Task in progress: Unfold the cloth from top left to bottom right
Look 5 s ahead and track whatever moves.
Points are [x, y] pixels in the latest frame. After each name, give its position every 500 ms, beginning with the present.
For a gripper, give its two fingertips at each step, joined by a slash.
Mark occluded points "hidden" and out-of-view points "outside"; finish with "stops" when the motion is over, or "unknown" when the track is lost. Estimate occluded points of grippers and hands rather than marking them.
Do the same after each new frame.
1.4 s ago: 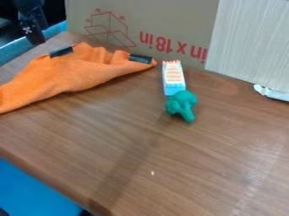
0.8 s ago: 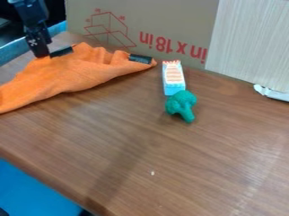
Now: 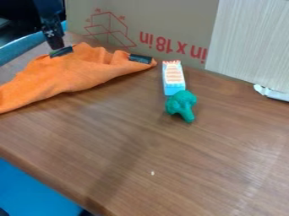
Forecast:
orange cloth: [68, 73] [68, 73] [68, 73] [68, 73] [67, 73] [66, 70] [65, 67] [66, 68] [68, 74] [69, 80] [74, 83]
black robot gripper: [59, 49]/[55, 46] [63, 54]/[59, 50] [67, 60]/[63, 54] [70, 60]/[65, 55] [68, 58]/[65, 55] [61, 48]/[57, 46] [55, 41]/[51, 39] [62, 48]/[57, 46] [59, 64]/[54, 62] [57, 84]/[52, 80] [63, 105]/[58, 101]

